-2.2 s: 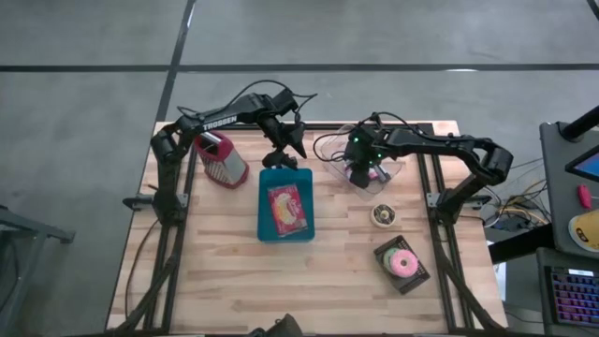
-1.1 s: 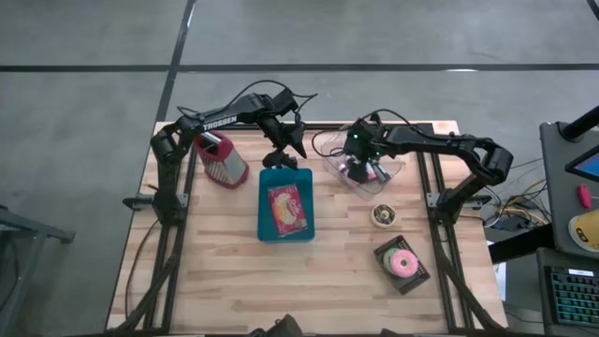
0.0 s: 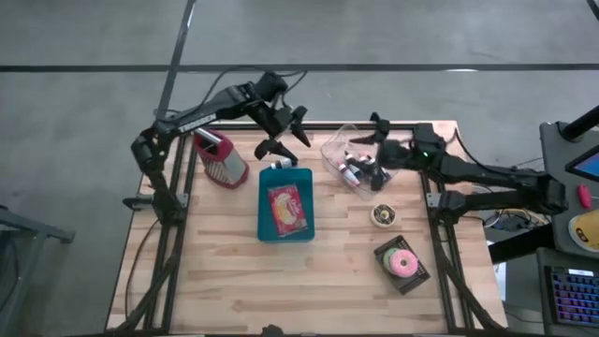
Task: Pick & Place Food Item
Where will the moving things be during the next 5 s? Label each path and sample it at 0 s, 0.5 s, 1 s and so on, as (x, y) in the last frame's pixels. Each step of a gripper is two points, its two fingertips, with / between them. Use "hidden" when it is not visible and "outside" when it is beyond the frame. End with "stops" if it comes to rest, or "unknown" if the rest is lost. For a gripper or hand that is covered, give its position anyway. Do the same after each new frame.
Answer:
robot's left gripper: (309, 148)/(297, 161) (290, 143)/(277, 159) (272, 143)/(259, 160) (250, 145)/(246, 164) (240, 160)/(240, 177) (246, 176)/(244, 194) (244, 180)/(244, 199) (241, 202)/(237, 220) (247, 221)/(241, 238) (248, 227)/(241, 242) (249, 217)/(243, 235)
robot's right gripper: (346, 159)/(348, 141) (356, 188)/(356, 170) (360, 200)/(361, 182) (362, 210)/(363, 192) (365, 215)/(366, 196) (363, 224)/(364, 206) (362, 234)/(363, 215) (365, 241)/(365, 222) stops

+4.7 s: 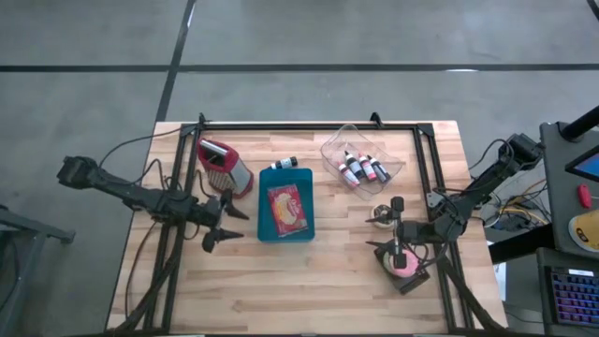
robot's left gripper: (249, 220)/(243, 237) (246, 215)/(242, 232) (236, 215)/(231, 232) (240, 206)/(237, 224) (240, 200)/(240, 218) stops
robot's right gripper: (366, 242)/(365, 223) (368, 243)/(368, 224) (369, 245)/(368, 226) (364, 247)/(365, 228) (366, 235)/(371, 218) (375, 236)/(381, 221) (379, 233)/(384, 219) (379, 229)/(384, 215) (380, 233)/(385, 216) (375, 232)/(382, 215) (373, 230)/(383, 215)

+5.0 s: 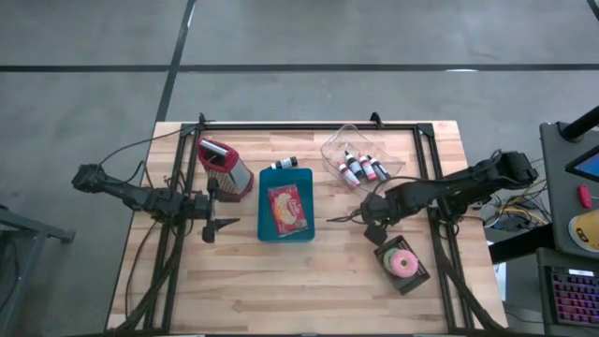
robot's right gripper: (373, 230)/(383, 215) (373, 229)/(384, 215) (374, 233)/(385, 219) (371, 235)/(381, 221) (372, 233)/(379, 222) (374, 229)/(377, 224) (374, 229)/(377, 225) (374, 229)/(376, 225) (367, 229)/(369, 226) (355, 228)/(357, 225) (354, 230)/(355, 227)

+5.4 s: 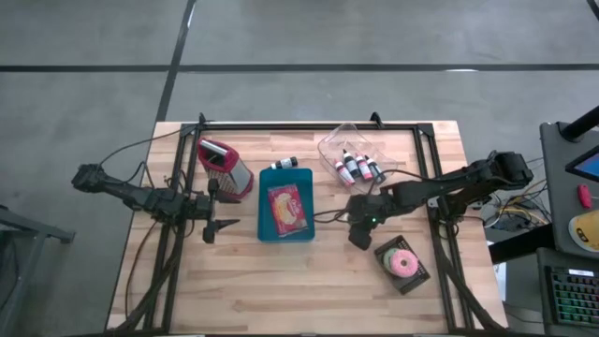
chocolate-topped donut: (358, 213) (353, 220) (340, 225) (325, 228) (315, 219) (318, 210) (336, 194) (358, 196) (367, 210) (371, 224) (380, 241)
robot's right gripper: (350, 232)/(351, 229) (345, 237)/(346, 234) (336, 239)/(336, 236) (325, 239)/(324, 235) (315, 230)/(314, 226) (315, 220)/(315, 216) (329, 204)/(330, 200) (354, 206)/(354, 201) (363, 222)/(362, 218) (371, 232)/(370, 229) (380, 253)/(380, 250)

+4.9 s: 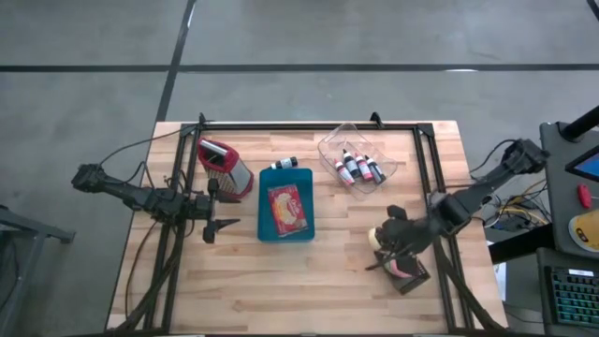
chocolate-topped donut: (378, 239) (387, 252) hidden hidden hidden hidden hidden hidden hidden (402, 254) (402, 254)
robot's right gripper: (378, 248)/(378, 245) (387, 262)/(387, 259) (397, 268)/(397, 264) (406, 267)/(406, 264) (409, 271)/(410, 266) (409, 274)/(410, 263) (407, 272)/(408, 261) (401, 267)/(403, 255) (379, 255)/(380, 243) (340, 234)/(340, 234) (315, 217)/(315, 217)

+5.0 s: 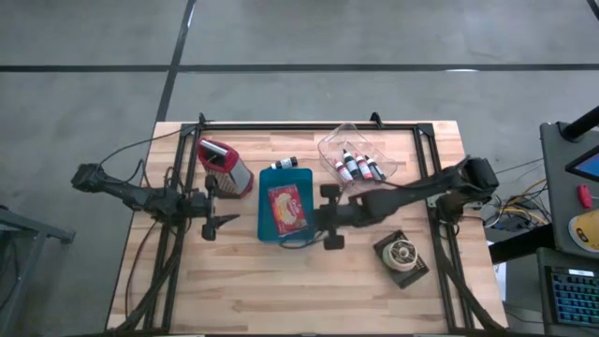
teal tray: (285, 205) (285, 205) (289, 214) (292, 222) stops
red food packet: (287, 210) (287, 210) (290, 217) (293, 225) stops
robot's left gripper: (240, 197)/(239, 216) (239, 193)/(240, 212) (240, 193)/(241, 211) (240, 192)/(241, 211) (252, 191)/(254, 210) (267, 170)/(272, 187) (282, 149)/(285, 165) (286, 146)/(287, 161) (287, 146)/(288, 160) (287, 154)/(289, 167) (286, 158)/(288, 170)
robot's right gripper: (315, 217)/(315, 217) (302, 220)/(302, 220) (306, 246)/(306, 246) (327, 276)/(327, 276) (314, 250)/(314, 250) (328, 229)/(328, 223) (342, 225)/(343, 209) (347, 219)/(349, 199) stops

